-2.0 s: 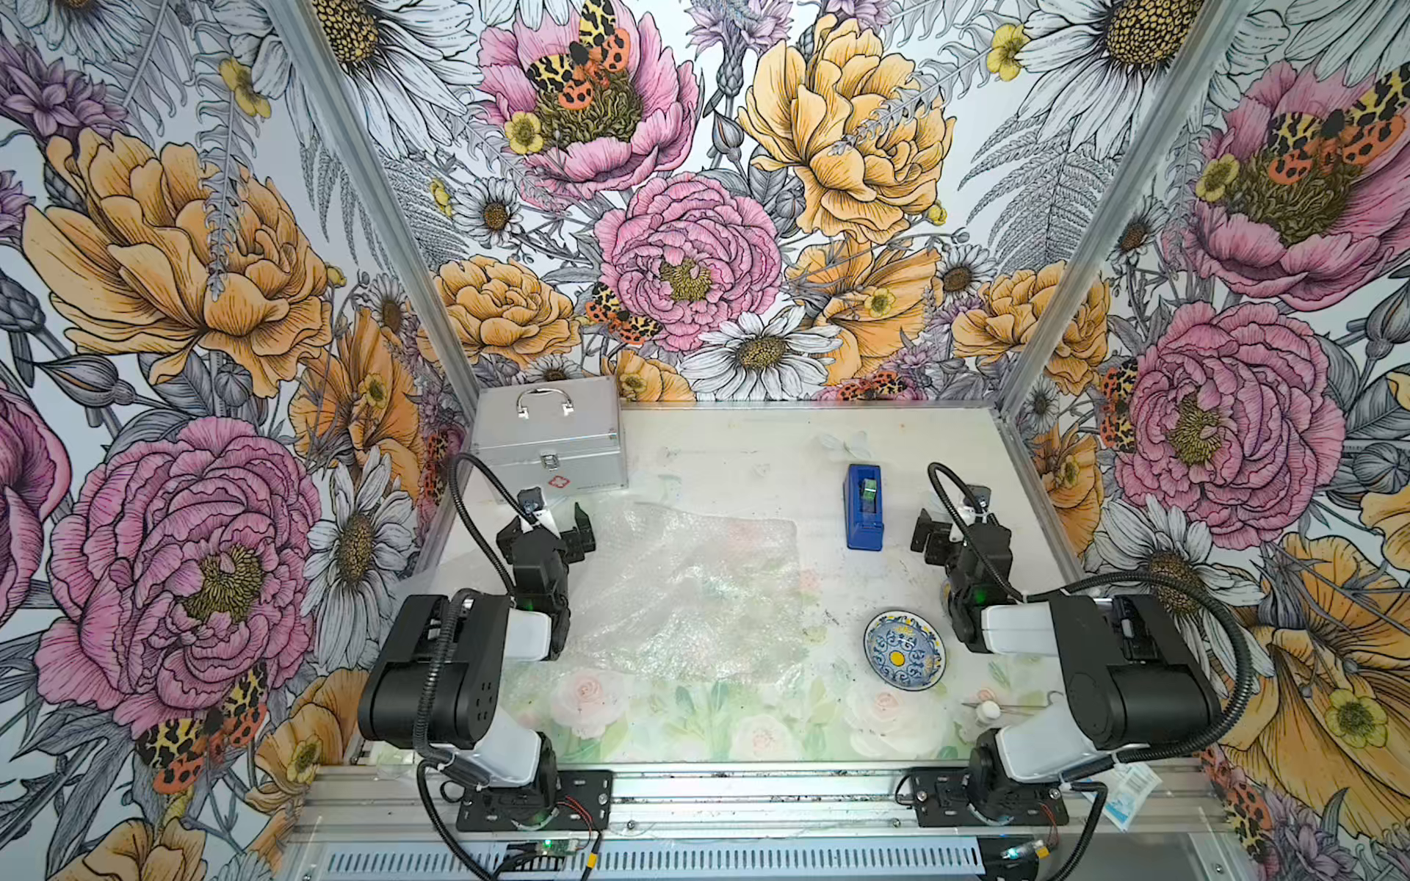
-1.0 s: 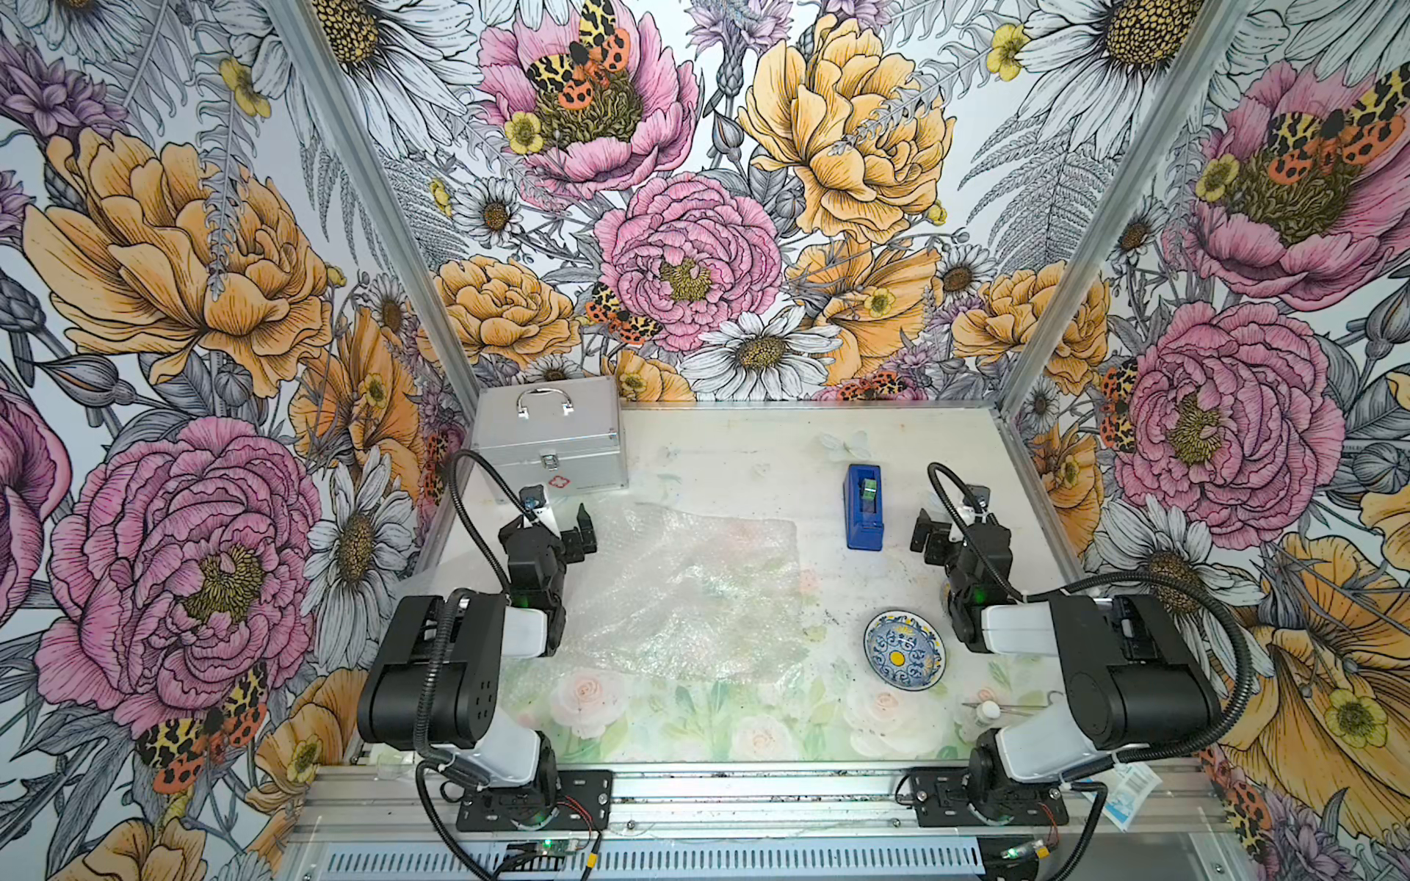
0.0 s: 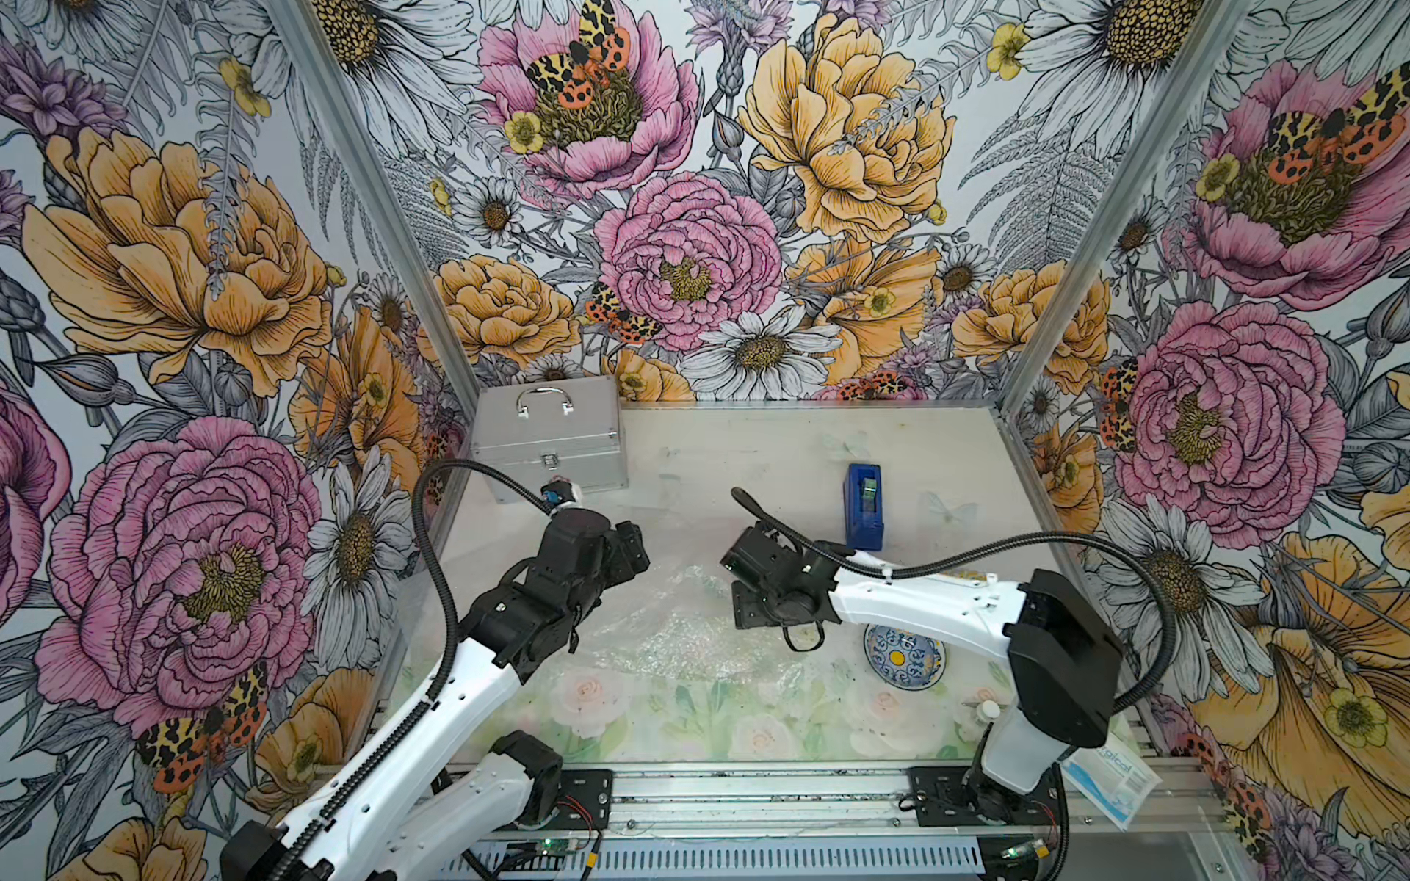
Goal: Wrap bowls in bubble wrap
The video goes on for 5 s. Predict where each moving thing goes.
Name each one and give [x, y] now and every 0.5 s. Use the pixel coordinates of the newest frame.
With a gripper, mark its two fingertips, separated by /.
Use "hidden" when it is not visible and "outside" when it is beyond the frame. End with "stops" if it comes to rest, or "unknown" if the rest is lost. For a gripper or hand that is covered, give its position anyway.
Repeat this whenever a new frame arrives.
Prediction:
clear bubble wrap sheet: [672, 590] [678, 590] [698, 589] [712, 588] [716, 588] [716, 588] [716, 588] [716, 588] [719, 588] [731, 587] [744, 586]
blue patterned bowl: [903, 650] [903, 650] [903, 650] [903, 650] [904, 649] [882, 627] [807, 574] [769, 572] [738, 570] stops
robot's left gripper: [589, 550]/[637, 531] [562, 591]/[605, 562] [560, 599]/[601, 570] [588, 592]/[628, 569] [594, 586]/[630, 563] [595, 586]/[628, 563] [584, 537]/[614, 512] [633, 514]/[662, 500] [634, 510]/[651, 504] [655, 495]/[655, 495] [716, 535]/[717, 535]
robot's right gripper: [742, 604]/[782, 601] [781, 615]/[814, 616] [815, 592]/[816, 592] [821, 578]/[856, 582] [922, 631]/[960, 645] [930, 640]/[932, 640] [801, 555]/[802, 555] [768, 568]/[770, 568] [766, 568]/[768, 568] [758, 566]/[780, 568] [758, 544]/[791, 552]

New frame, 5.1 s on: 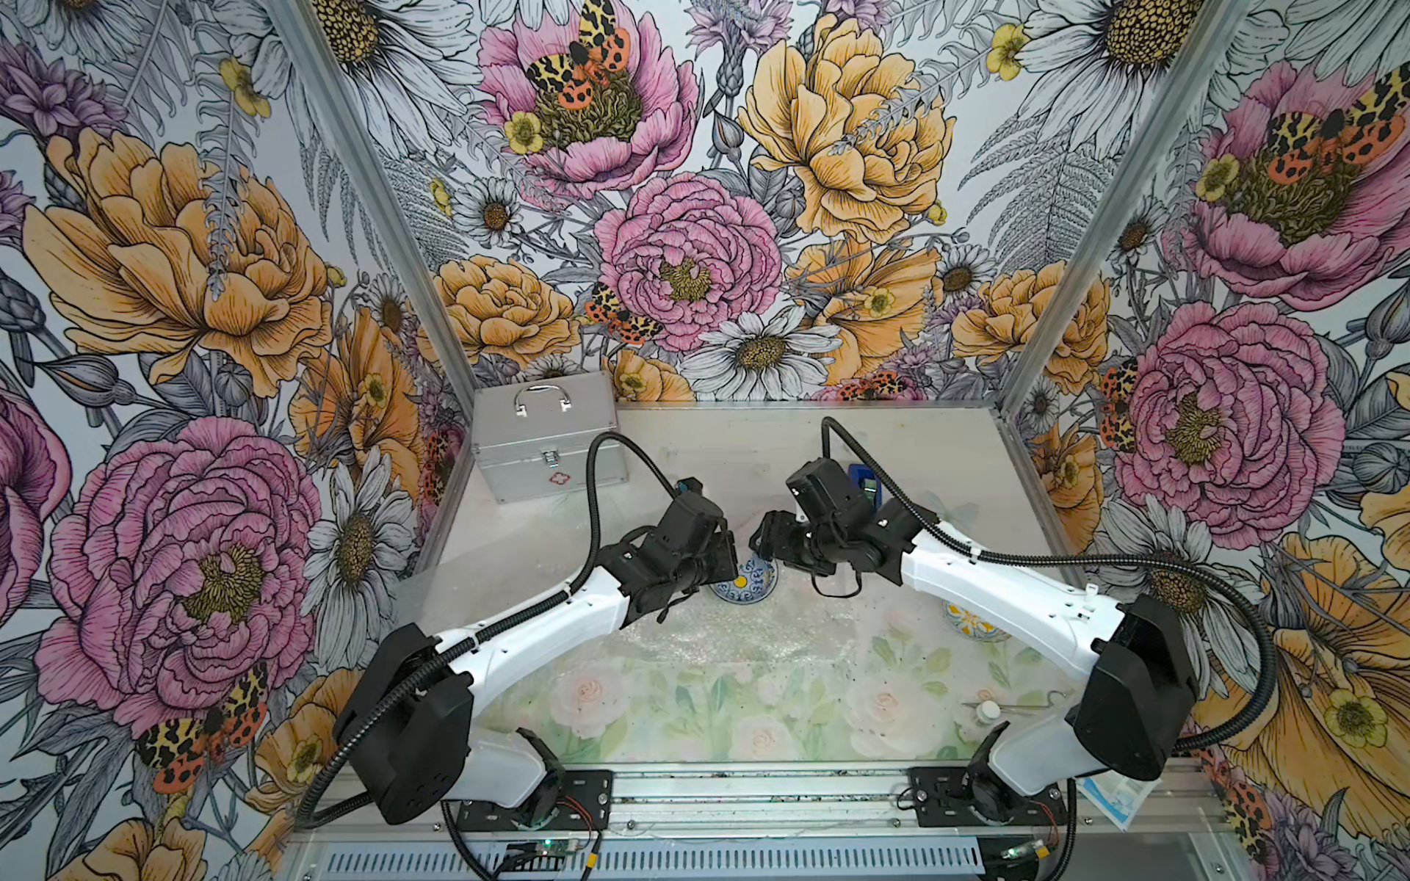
robot's left gripper: [728, 551]/[728, 551] [735, 558]/[735, 558] [748, 563]/[748, 563] [672, 509]/[708, 495] [704, 553]/[729, 552] [713, 561]/[724, 561] [703, 566]/[720, 565] [702, 567]/[722, 565] [703, 574]/[722, 571] [703, 579]/[728, 573] [721, 588]/[748, 579]
robot's right gripper: [751, 543]/[785, 553] [733, 556]/[764, 570] [744, 552]/[758, 560] [763, 570]/[763, 570] [757, 566]/[769, 570] [819, 599]/[859, 611] [845, 603]/[884, 616] [845, 593]/[846, 593] [745, 540]/[745, 540] [737, 568]/[738, 568] [737, 558]/[757, 563]

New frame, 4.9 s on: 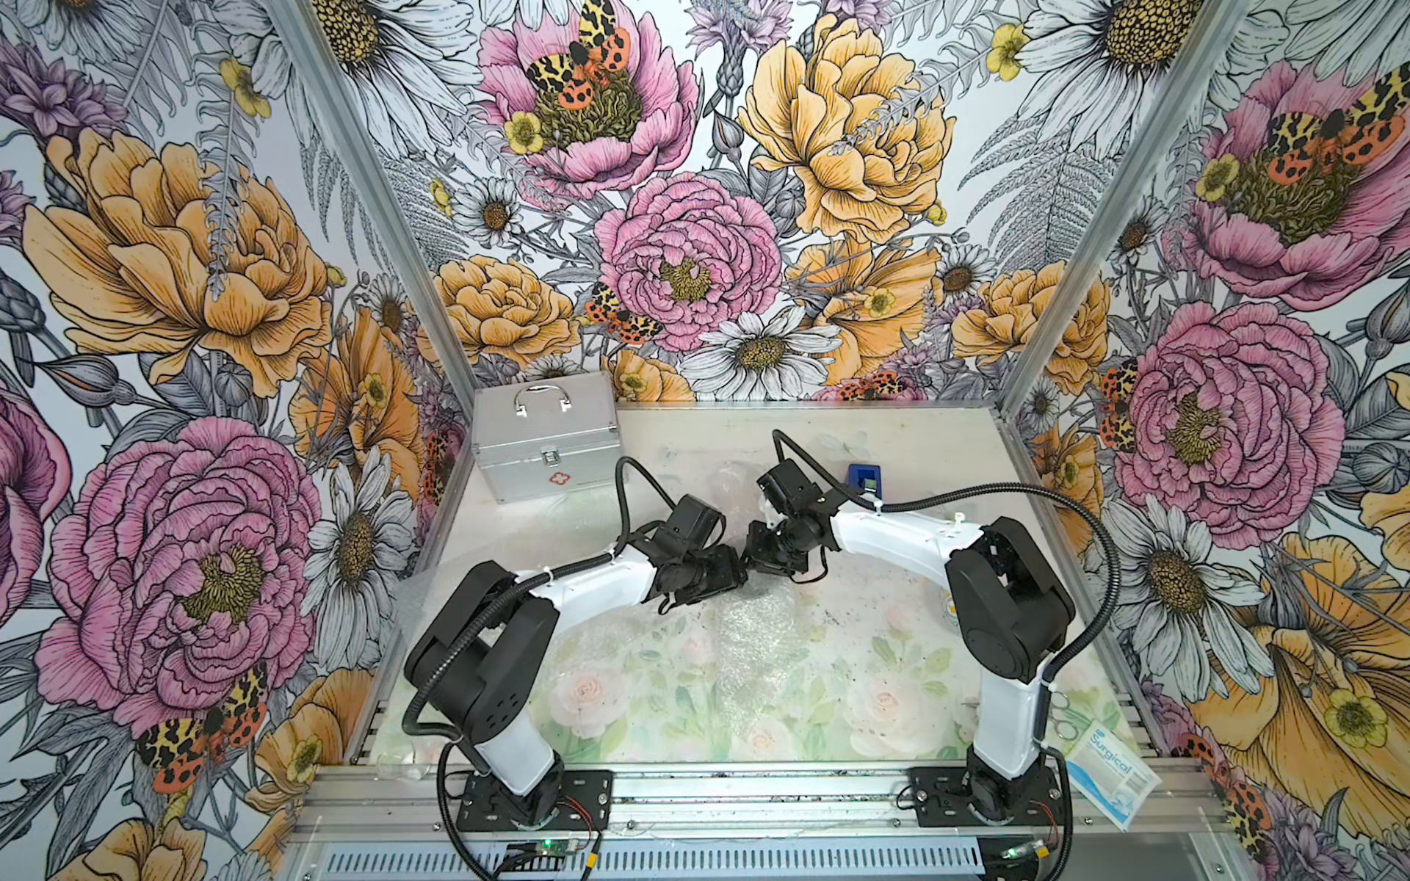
blue patterned bowl: [751, 566] [751, 566] [754, 566] [754, 566] [754, 566] [758, 568] [768, 573] [778, 578] [786, 579] [764, 563] [760, 558]
robot's left gripper: [719, 587]/[747, 577] [722, 587]/[750, 577] [717, 580]/[744, 569] [704, 569]/[735, 555] [717, 580]/[742, 568] [713, 572]/[746, 551] [720, 578]/[740, 566] [753, 578]/[758, 577] [756, 583]/[760, 584] [742, 568]/[747, 568] [733, 568]/[736, 566]
robot's right gripper: [740, 565]/[756, 569] [742, 543]/[761, 550] [764, 560]/[767, 561] [745, 570]/[747, 571] [746, 571]/[753, 573] [742, 573]/[745, 573] [743, 573]/[753, 575] [785, 491]/[813, 505] [780, 463]/[808, 475] [784, 477]/[784, 477] [750, 554]/[751, 554]

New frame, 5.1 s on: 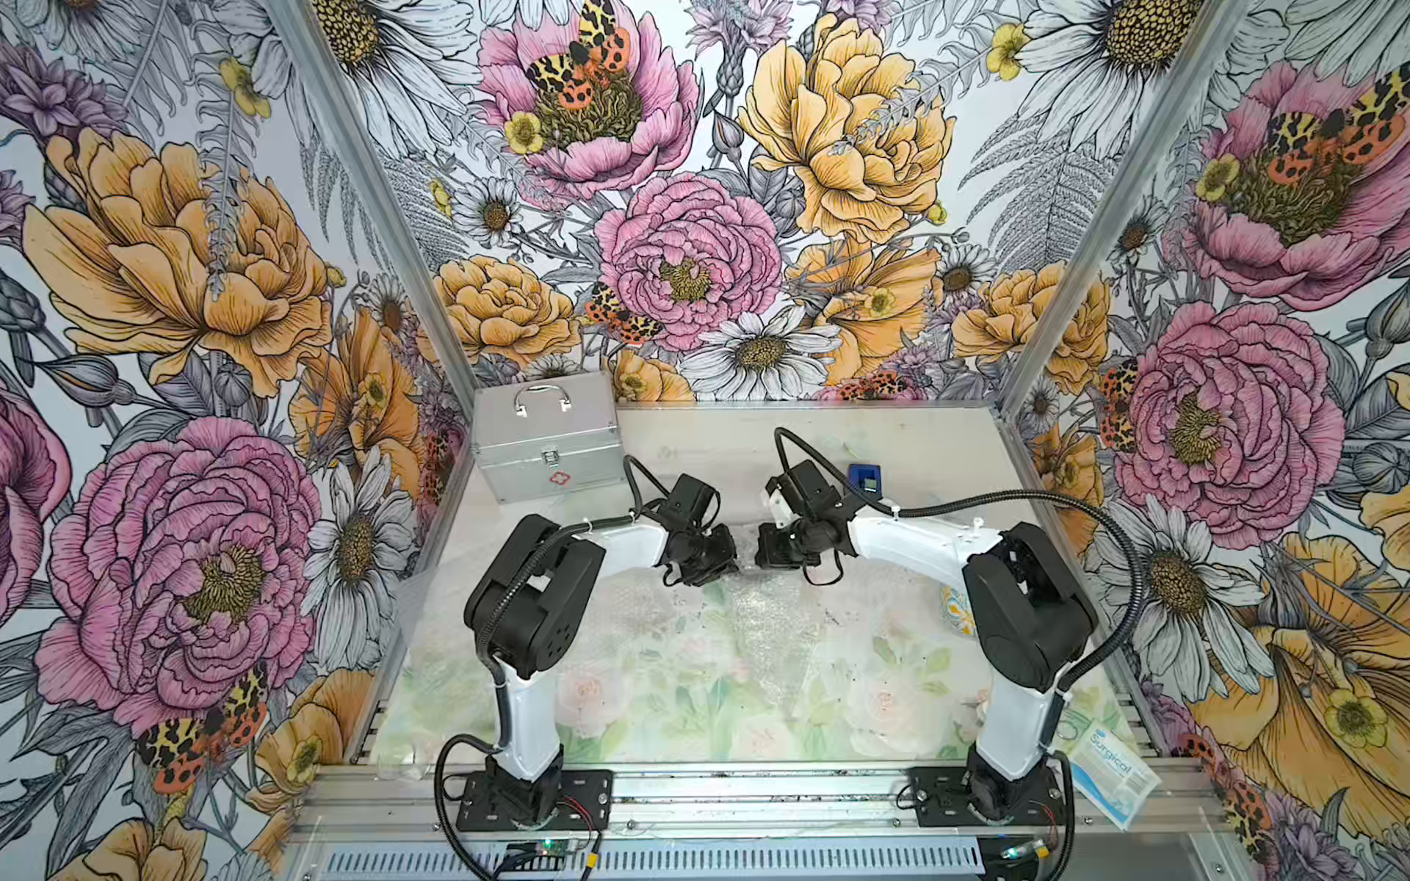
clear bubble wrap sheet: [765, 586] [763, 586] [767, 586] [767, 586] [790, 589] [807, 589] [808, 588] [808, 588] [808, 587] [798, 582] [776, 574]
robot's left gripper: [735, 569]/[738, 567] [707, 563]/[736, 541] [727, 564]/[751, 550] [726, 568]/[749, 555] [714, 536]/[755, 512] [718, 569]/[754, 550] [717, 567]/[756, 547] [733, 578]/[760, 565] stops
robot's right gripper: [756, 561]/[757, 561] [759, 564]/[760, 564] [757, 557]/[774, 557] [752, 548]/[755, 548] [773, 581]/[778, 582] [774, 580]/[779, 581] [773, 582]/[777, 582] [770, 574]/[783, 577] [855, 598]/[887, 615] [869, 624]/[881, 631] [789, 565]/[790, 565]

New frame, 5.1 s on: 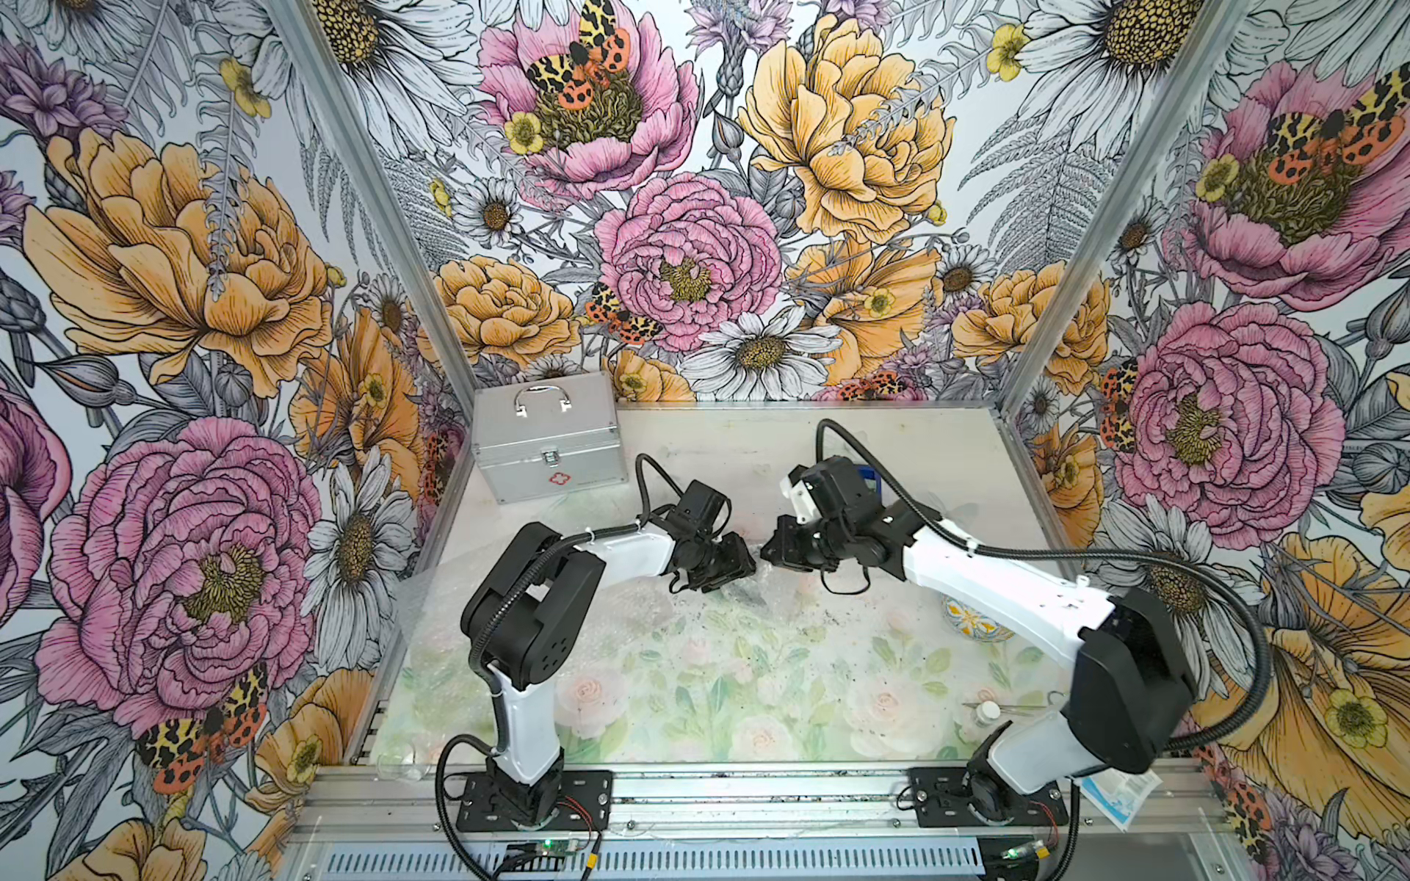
robot's left gripper: [735, 581]/[758, 571] [707, 592]/[741, 575] [718, 597]/[758, 581] [714, 602]/[749, 586] [695, 571]/[738, 546] [697, 574]/[730, 553] [707, 576]/[726, 563] [716, 580]/[729, 571] [737, 572]/[747, 567] stops
robot's right gripper: [765, 553]/[766, 553] [747, 566]/[748, 566] [745, 562]/[750, 563] [761, 532]/[775, 537] [759, 562]/[763, 563] [739, 559]/[744, 560] [735, 560]/[740, 560] [835, 497]/[862, 511] [869, 489]/[883, 501] [868, 499]/[877, 506] [864, 503]/[870, 509]

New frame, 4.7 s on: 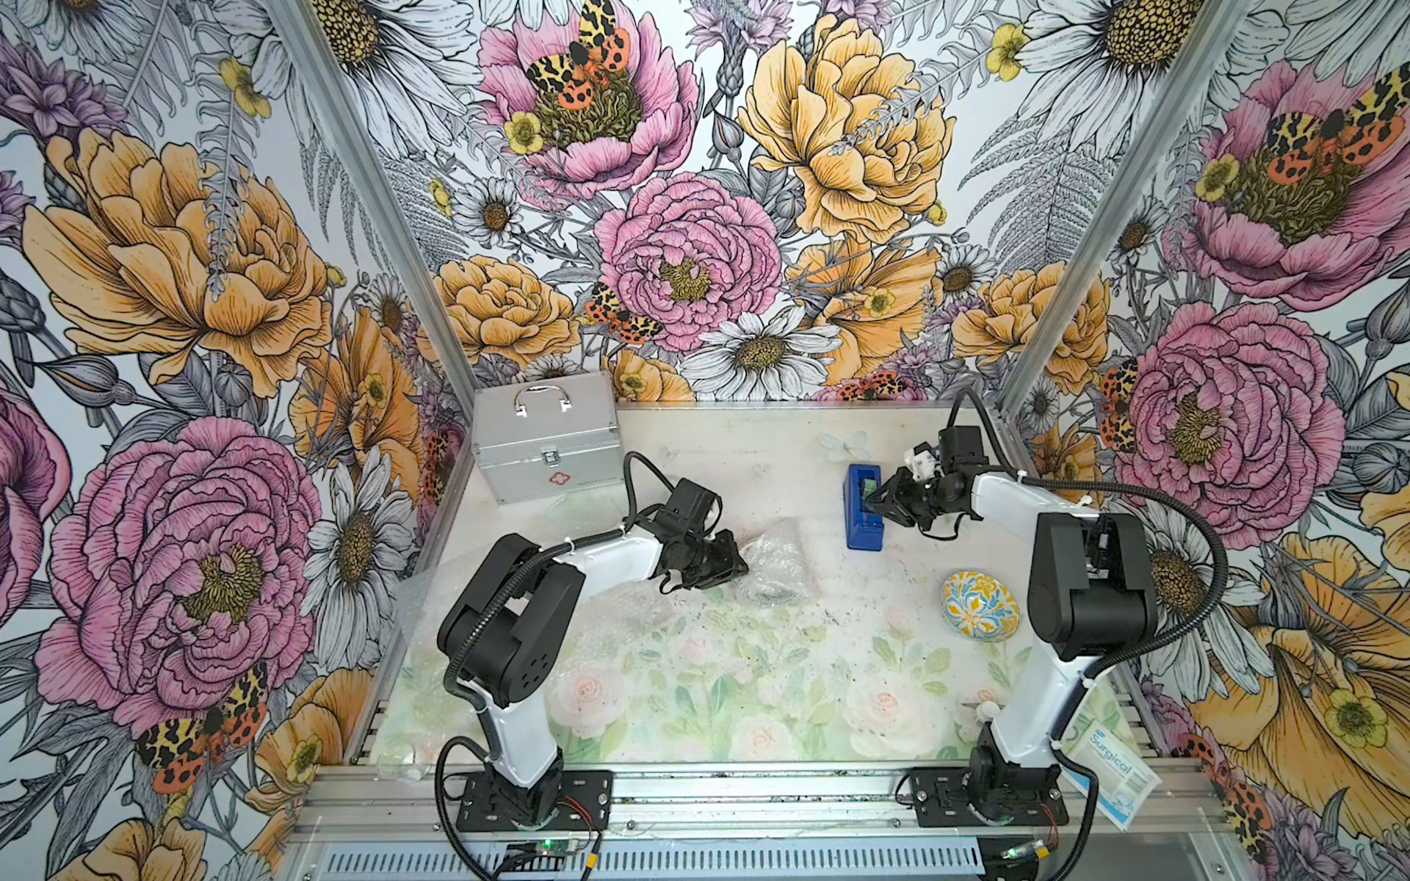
robot's right gripper: [866, 501]/[874, 508] [864, 504]/[869, 509] [863, 507]/[863, 507] [860, 502]/[861, 503] [861, 510]/[861, 510] [866, 513]/[866, 514] [862, 545]/[862, 545] [864, 548]/[864, 548] [875, 549]/[875, 549] [829, 554]/[829, 554] [750, 580]/[751, 580]

